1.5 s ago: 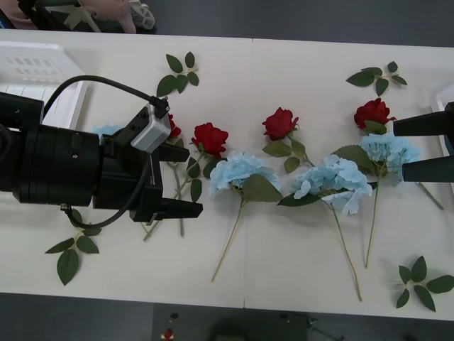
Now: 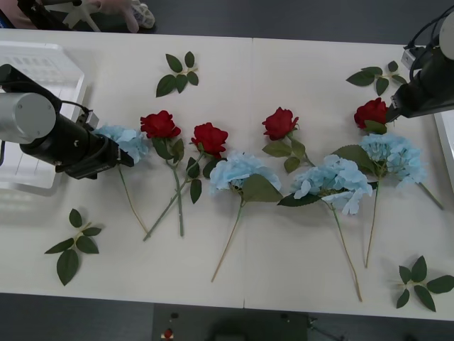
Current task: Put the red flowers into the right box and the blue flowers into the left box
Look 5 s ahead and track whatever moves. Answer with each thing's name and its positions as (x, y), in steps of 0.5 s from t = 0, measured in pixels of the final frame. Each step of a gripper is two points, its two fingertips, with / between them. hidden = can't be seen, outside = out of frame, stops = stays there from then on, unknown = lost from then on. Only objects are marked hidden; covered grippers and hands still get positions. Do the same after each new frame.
blue hydrangea: (124, 167) (123, 168) (122, 169) (62, 110) (11, 86) (8, 110) (11, 118) stops
red rose: (167, 162) (167, 162) (167, 162) (167, 162) (167, 162) (167, 162) (167, 162) (167, 162) (167, 162) (166, 162) (164, 147)
left gripper: (133, 163)/(122, 144) (127, 162)/(120, 149) (121, 161)/(118, 154) (52, 108)/(51, 104) outside (49, 100)/(27, 80) (96, 118)/(73, 97) (164, 148)/(147, 130) (184, 159)/(171, 146) (174, 155)/(168, 149) (170, 136)/(167, 133)
right gripper: (387, 119)/(394, 99) (381, 126)/(390, 107) (376, 134)/(386, 115) (374, 135)/(381, 124) (375, 131)/(379, 127) outside outside outside outside (373, 188)/(387, 174) (369, 190)/(383, 177)

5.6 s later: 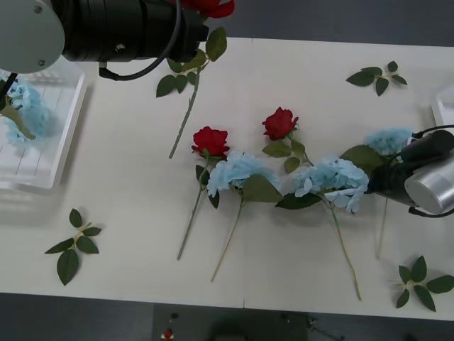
blue hydrangea: (387, 179) (416, 126) (431, 136) (447, 147) (431, 155) (423, 158) stops
red rose: (199, 58) (235, 57) (257, 51) (279, 45) (283, 44) (283, 44) (283, 44) (279, 48) (304, 57) (304, 58) (300, 59)
left gripper: (208, 33)/(206, 29) (246, 26)/(244, 21) (265, 19)/(263, 15) (284, 13)/(281, 9) (286, 12)/(284, 8) (286, 12)/(284, 9) (285, 13)/(283, 9) (280, 16)/(278, 13) (309, 25)/(306, 21) (309, 25)/(307, 22) (313, 24)/(306, 25)
right gripper: (382, 184)/(384, 180) (411, 136)/(414, 133) (431, 142)/(432, 138) (450, 147)/(450, 144) (428, 155)/(442, 146) (402, 149)/(422, 133) (393, 138)/(412, 108) (350, 141)/(365, 106) (302, 151)/(320, 119) (274, 128)/(286, 111) (264, 117)/(270, 110)

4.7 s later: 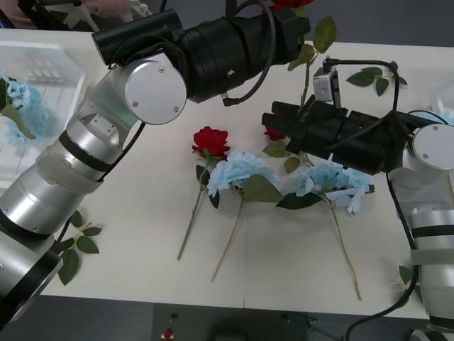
blue hydrangea: (423, 158) (423, 158) (423, 158) (423, 158) (423, 158) (423, 158) (423, 158) (423, 158) (423, 158) (409, 155) (409, 154)
red rose: (304, 58) (298, 60) (361, 63) hidden hidden hidden hidden (453, 110) stops
red rose: (204, 181) (204, 181) (204, 181) (204, 181) (204, 181) (229, 144) (260, 97) (290, 51) (348, 40) stops
left gripper: (309, 26)/(307, 22) (316, 23)/(305, 27) (318, 19)/(307, 24) (209, 132)/(199, 130) (213, 175)/(199, 167) (242, 135)/(230, 127) (268, 80)/(261, 74) (294, 25)/(291, 21) (355, 14)/(353, 11) stops
right gripper: (262, 119)/(272, 107) (265, 116)/(269, 112) (339, 129)/(342, 126) outside outside outside outside (419, 164)/(436, 152) (395, 166)/(413, 153) (402, 156)/(406, 152) (402, 156)/(406, 151)

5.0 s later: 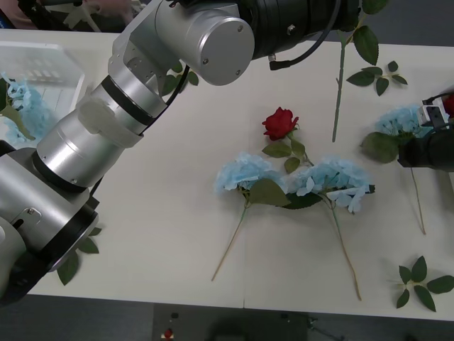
left gripper: (358, 16)/(355, 12) (358, 16)/(355, 12) (358, 16)/(355, 12) (358, 16)/(355, 12) (358, 16)/(355, 12) (358, 16)/(355, 12) (363, 10)/(356, 12) (372, 1)/(359, 9) (360, 3)/(347, 10) (261, 154)/(248, 152) (243, 226)/(229, 212)
right gripper: (402, 156)/(406, 151) (421, 138)/(427, 134) (439, 121)/(448, 116) (407, 122)/(420, 113) (361, 121)/(379, 107) (310, 109)/(327, 96) (287, 102)/(295, 96) (300, 102)/(303, 98) outside outside outside

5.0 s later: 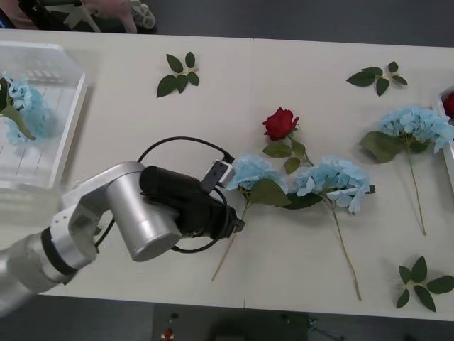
blue hydrangea: (246, 204) (251, 204) hidden hidden hidden hidden hidden hidden hidden (3, 151) (3, 151)
blue hydrangea: (410, 154) (410, 154) (410, 154) (410, 154) (410, 154) (401, 147) (360, 108) (319, 70) (286, 51) (265, 46) (252, 40)
left gripper: (243, 226)/(229, 212) (257, 207)/(254, 204) outside outside outside outside outside (206, 143)/(188, 131) (249, 128)/(225, 116) (289, 109)/(264, 99) (281, 100)/(267, 94)
right gripper: outside outside outside outside (393, 158)/(411, 146) (394, 147)/(397, 143) (353, 111)/(356, 107) (312, 74)/(315, 71) (277, 54)/(279, 51) (256, 50)/(261, 46) (251, 52)/(260, 48)

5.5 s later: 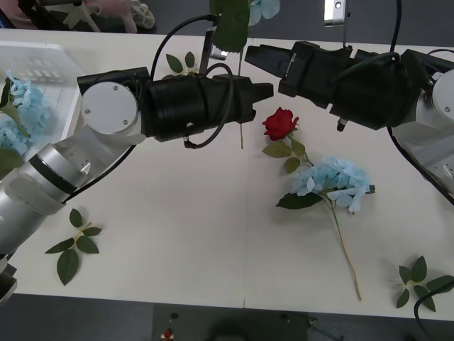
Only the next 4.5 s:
blue hydrangea: (331, 212) (331, 212) (331, 212) (331, 212) (331, 212) (331, 212) (329, 210) (317, 182) (300, 124) (276, 58)
blue hydrangea: (240, 34) (90, 58) (5, 82) (17, 105) (18, 112) stops
left gripper: (273, 90)/(270, 89) outside outside outside outside (87, 119)/(75, 80) (159, 168)/(136, 123) (190, 190)/(162, 142) (192, 190)/(165, 144) (227, 154)/(201, 130)
right gripper: (245, 55)/(260, 50) (280, 108)/(292, 104) (303, 173)/(318, 167) (309, 240)/(328, 230) (309, 222)/(331, 214) (311, 226)/(335, 217) (323, 223)/(332, 219) (316, 195)/(319, 192) (296, 140)/(298, 137) (262, 75)/(265, 72)

